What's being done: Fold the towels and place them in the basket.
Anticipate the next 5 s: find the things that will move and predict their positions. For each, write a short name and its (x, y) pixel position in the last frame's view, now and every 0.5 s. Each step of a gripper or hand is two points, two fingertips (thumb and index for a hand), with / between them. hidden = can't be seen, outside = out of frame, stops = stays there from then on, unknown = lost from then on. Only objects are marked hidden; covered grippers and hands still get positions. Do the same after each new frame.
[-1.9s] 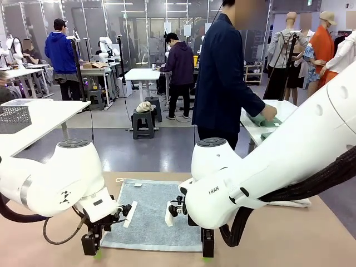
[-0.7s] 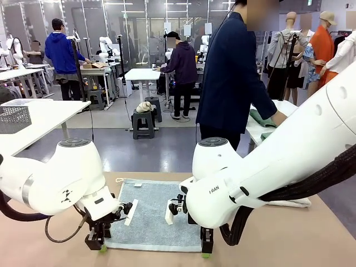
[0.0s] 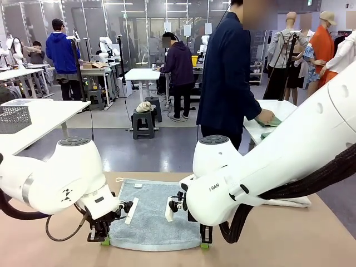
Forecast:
light blue towel: (157, 215) (158, 215) (158, 212) (160, 206) (161, 201) (161, 198) (161, 197) (162, 196) (163, 196) stops
green towel: (268, 119) (263, 113) (260, 108) (260, 109) (258, 112) hidden hidden hidden hidden hidden hidden
hand on the left: (273, 118)/(269, 124) (261, 120)/(257, 124) (256, 118)/(252, 122) (251, 117)/(248, 121) (250, 117)/(248, 122) (250, 115)/(248, 120) outside outside outside outside outside
hand on the right: outside (249, 102)/(254, 103) (254, 95)/(260, 96) (259, 99)/(264, 100) (259, 110)/(265, 110) (255, 108)/(260, 109) (255, 106)/(260, 107) outside outside outside outside
robot's left gripper: (107, 245)/(108, 244) (110, 238)/(110, 238) (110, 231)/(110, 230) (110, 223)/(110, 222) (112, 198)/(112, 198) (118, 184)/(118, 183) (120, 184)/(120, 183) (121, 188)/(122, 184) (112, 186)/(115, 175) (114, 179)/(117, 167) (105, 169)/(108, 155)
robot's right gripper: (204, 247)/(204, 249) (204, 248)/(204, 249) (206, 239)/(206, 240) (208, 228)/(208, 228) (207, 202)/(207, 202) (205, 188)/(205, 188) (204, 185)/(203, 186) (204, 187)/(203, 189) (211, 177)/(210, 188) (206, 170)/(205, 184) (208, 162)/(201, 175)

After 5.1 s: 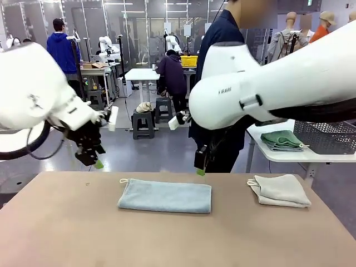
green towel: hidden (293, 135) (287, 129) (283, 137) (283, 137) (283, 137) hidden hidden hidden hidden hidden
dark gray plastic basket: (328, 135) (328, 135) (328, 135) (328, 135) (328, 135) (328, 135) (328, 135) (328, 134) hidden (286, 115) (276, 112)
hand on the left: outside (300, 133)/(295, 140) (297, 125)/(293, 132) (297, 135)/(290, 143) (294, 136)/(290, 145) outside outside outside outside outside outside
hand on the right: outside outside outside outside outside outside (268, 107)/(275, 106) outside outside (261, 103)/(266, 103) outside
robot's left gripper: (101, 167)/(104, 153) (82, 154)/(85, 141) (63, 160)/(69, 149) (63, 165)/(70, 154) stops
robot's right gripper: (210, 160)/(201, 174) (214, 175)/(197, 185) (215, 172)/(199, 181) (215, 172)/(198, 181) (220, 171)/(200, 174) (222, 184)/(202, 179) (220, 195)/(201, 191) (215, 196)/(198, 193) (213, 198)/(195, 195) (212, 200)/(197, 197) (209, 200)/(200, 199)

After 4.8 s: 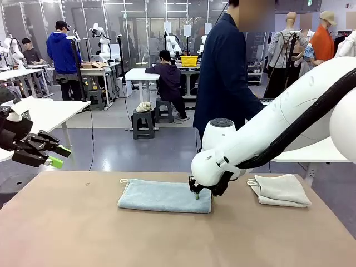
light blue towel: (165, 196) (166, 196) (171, 197) (175, 197) (182, 198) (176, 197) (168, 195) (164, 195) (162, 196) stops
hand on the left: outside outside outside (280, 98)/(276, 103) (275, 106)/(273, 111) outside outside (229, 162)/(222, 169) outside outside outside
robot's right gripper: (210, 201)/(199, 199) (207, 200)/(204, 199) (206, 199)/(204, 199) (211, 198)/(211, 197) (222, 193)/(221, 193) (205, 178)/(204, 179) (172, 181)/(171, 181) (158, 186)/(157, 186) (150, 190)/(149, 190) (150, 188)/(140, 188) (157, 184)/(135, 183)

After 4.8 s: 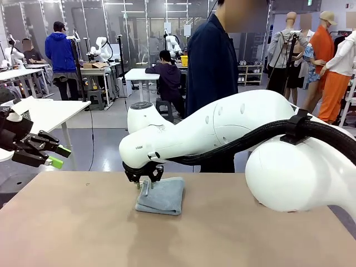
hand on the left: outside outside (215, 156)/(211, 162) (202, 158)/(199, 165) outside outside outside (146, 145)/(143, 150) (139, 146)/(137, 151) (152, 148)/(150, 153) (159, 149)/(157, 153)
robot's right gripper: (153, 186)/(136, 186) (167, 176)/(144, 176) (190, 174)/(165, 171) (194, 177)/(169, 173) (194, 176)/(168, 172) (193, 176)/(168, 172) (192, 185)/(168, 181) (192, 195)/(169, 192) (193, 196)/(170, 191) (189, 198)/(169, 193) (179, 198)/(171, 195)

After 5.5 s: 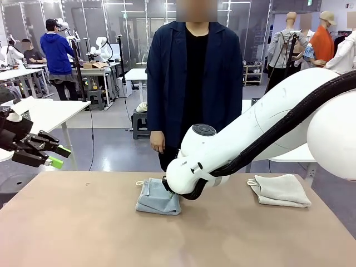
light blue towel: (160, 197) (171, 197) (200, 190) (224, 177) (232, 173) (232, 173) (245, 165) (263, 159) (262, 163) (268, 170) (277, 176)
hand on the left: (164, 149)/(162, 154) (164, 150)/(162, 155) (164, 150)/(162, 155) (167, 150)/(165, 155) (173, 149)/(171, 154) (179, 149)/(177, 153) (179, 148)/(177, 153) (173, 148)/(171, 153) (167, 149)/(165, 153) stops
hand on the right: outside outside (222, 152)/(223, 157) outside outside (243, 151)/(244, 156) (234, 151)/(235, 156) (226, 152)/(227, 156) (220, 152)/(221, 156) stops
robot's right gripper: (175, 198)/(173, 197) (182, 194)/(181, 193) (208, 176)/(206, 176) (230, 157)/(229, 157) (236, 155)/(235, 155) (234, 156)/(233, 156) (249, 148)/(247, 148) (269, 143)/(268, 143) (266, 150)/(265, 150) (271, 156)/(270, 155) (286, 167)/(285, 166)

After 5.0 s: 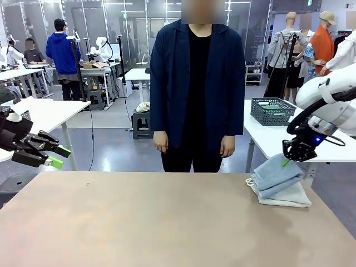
light blue towel: (277, 176) (283, 179) (283, 181) (285, 187) (285, 187) (285, 187) (285, 187) (285, 187) (279, 186) (269, 159) (284, 102)
off-white towel: (281, 191) (281, 191) (281, 191) (281, 191) (281, 191) (281, 191) (281, 191) (281, 191) (276, 190) (267, 162) (283, 110)
hand on the left: (167, 149)/(165, 154) (172, 150)/(170, 154) (174, 149)/(171, 154) (179, 149)/(176, 153) (185, 151)/(183, 156) (181, 157)/(179, 162) (172, 162)/(169, 167) (161, 167)/(158, 172) (150, 169)/(148, 174) (168, 174)/(165, 179) (212, 171)/(209, 177)
hand on the right: (221, 152)/(222, 157) (226, 153)/(228, 157) (228, 154)/(229, 159) (232, 155)/(233, 160) (233, 154)/(234, 159) (231, 155)/(232, 160) (253, 162)/(258, 167) (280, 170)/(292, 175) (278, 177)/(298, 179) (264, 144)/(273, 140) (273, 102)/(275, 98)
robot's right gripper: (286, 167)/(285, 166) (294, 171)/(289, 169) (305, 170)/(289, 165) (335, 151)/(314, 148) outside/(330, 97) outside/(334, 86) stops

